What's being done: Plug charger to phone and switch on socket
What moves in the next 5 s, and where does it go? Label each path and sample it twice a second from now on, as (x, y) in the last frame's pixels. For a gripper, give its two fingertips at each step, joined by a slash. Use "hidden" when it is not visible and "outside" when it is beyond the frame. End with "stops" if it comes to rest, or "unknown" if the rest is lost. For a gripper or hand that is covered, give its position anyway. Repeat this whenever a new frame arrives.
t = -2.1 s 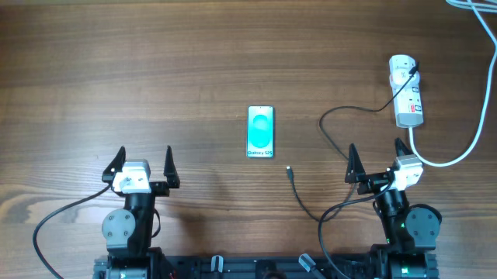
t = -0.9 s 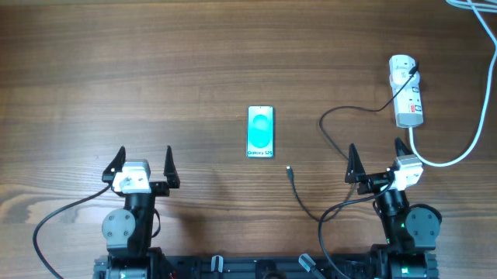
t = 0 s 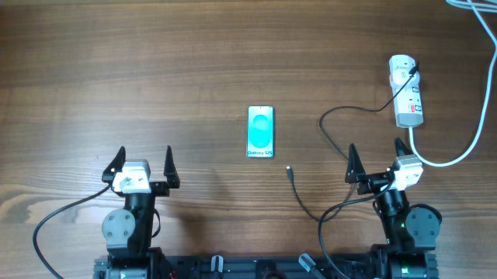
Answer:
robot's left gripper: (125, 148)/(168, 148) (122, 135)/(171, 141) (118, 109)/(167, 116) (155, 86)/(194, 103) (165, 70)/(197, 72) (169, 75)/(203, 68) (184, 62)/(222, 52) (197, 85)/(234, 75) (221, 106)/(257, 99) (237, 114)/(273, 111) (240, 120)/(276, 118)

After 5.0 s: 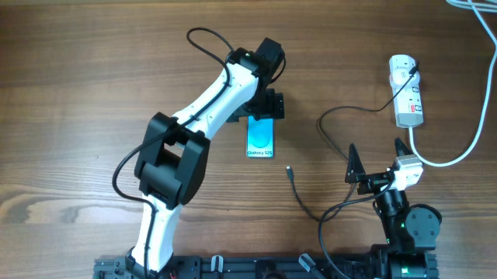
robot's left gripper: (240, 120)/(275, 118) (244, 127)/(279, 126) (244, 127)/(279, 126) (244, 127)/(279, 127) (244, 126)/(279, 127) (244, 129)/(278, 129) (245, 127)/(279, 128) (244, 129)/(278, 130) (244, 132)/(279, 134) (246, 134)/(278, 136) (248, 134)/(276, 136)

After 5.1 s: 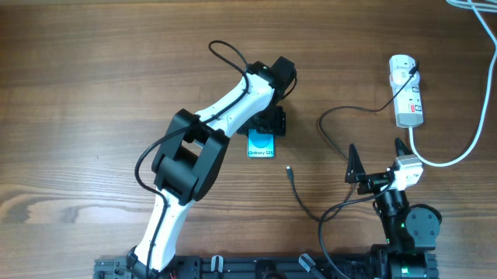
blue-screen smartphone: (261, 133) (261, 133) (258, 128) (256, 118) (257, 98) (258, 79) (250, 72) (240, 68) (235, 67) stops
robot's left gripper: (249, 134)/(276, 136) (250, 134)/(275, 136) (248, 132)/(273, 132) (255, 125)/(278, 119) (261, 100)/(271, 80) (258, 87)/(261, 63) (238, 78)/(238, 53) stops

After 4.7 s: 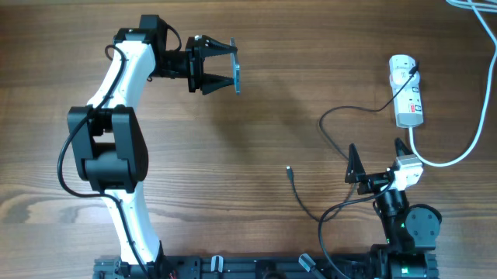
robot's right gripper: (353, 145)/(395, 139) (349, 145)/(392, 134) (345, 140)/(390, 121) (324, 113)/(353, 88) (326, 75)/(349, 67) (269, 87)/(312, 83) (225, 76)/(267, 68) (221, 75)/(258, 70) (226, 70)/(256, 67) (223, 71)/(250, 67) (226, 71)/(246, 68)

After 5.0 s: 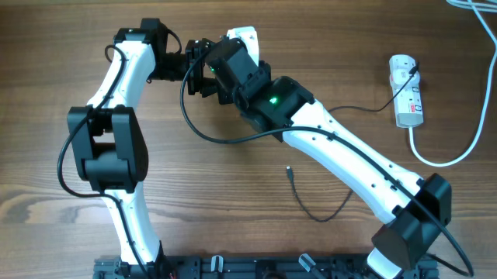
blue-screen smartphone: hidden hidden hidden hidden (237, 66) (235, 68) (235, 69) (235, 70) (235, 70) (231, 70) (228, 71)
robot's left gripper: (236, 81)/(235, 54) (236, 81)/(235, 54) (236, 81)/(236, 54) (236, 86)/(235, 45) (236, 80)/(235, 50) (236, 80)/(235, 52) (236, 79)/(235, 55) (236, 76)/(235, 59) (236, 71)/(236, 64) (236, 67)/(236, 67) (227, 67)/(227, 67)
robot's right gripper: (226, 71)/(246, 68) (232, 69)/(243, 68) (237, 68)/(238, 68) (242, 66)/(243, 66) (242, 62)/(243, 63) (245, 67)/(245, 68) (242, 71)/(243, 72) (241, 72)/(241, 73) (238, 72)/(239, 74) (241, 48)/(257, 83) (317, 74)/(360, 91)

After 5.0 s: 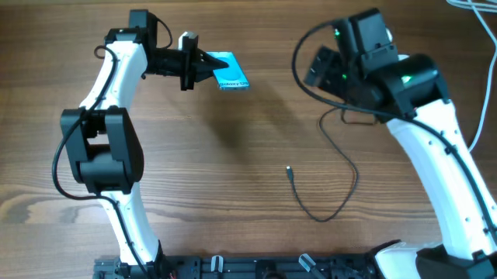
blue-screen smartphone: (228, 71) (226, 69) (224, 68) (223, 67) (223, 67) (223, 67) (223, 66) (224, 62) (231, 55) (245, 49) (257, 55)
black charger cable: (340, 152) (340, 152) (340, 152) (340, 152) (340, 152) (340, 152) (340, 152) (338, 152) (331, 146) (322, 134) (321, 125)
robot's left gripper: (227, 67)/(227, 67) (222, 64)/(222, 64) (221, 64)/(221, 64) (221, 64)/(221, 64) (221, 64)/(221, 64) (221, 64)/(221, 64) (221, 64)/(221, 64) (221, 64)/(222, 64) (226, 48)/(227, 48) (253, 42)/(253, 41) (260, 51)/(260, 51)
robot's right gripper: (317, 74)/(360, 91) (298, 155)/(328, 157) (286, 174)/(307, 174) (288, 177)/(300, 176) (290, 182)/(298, 181) (289, 182)/(297, 181) (291, 181)/(297, 180) (293, 181)/(294, 181) (274, 169)/(275, 169) (258, 137)/(258, 136) (260, 117)/(261, 117)

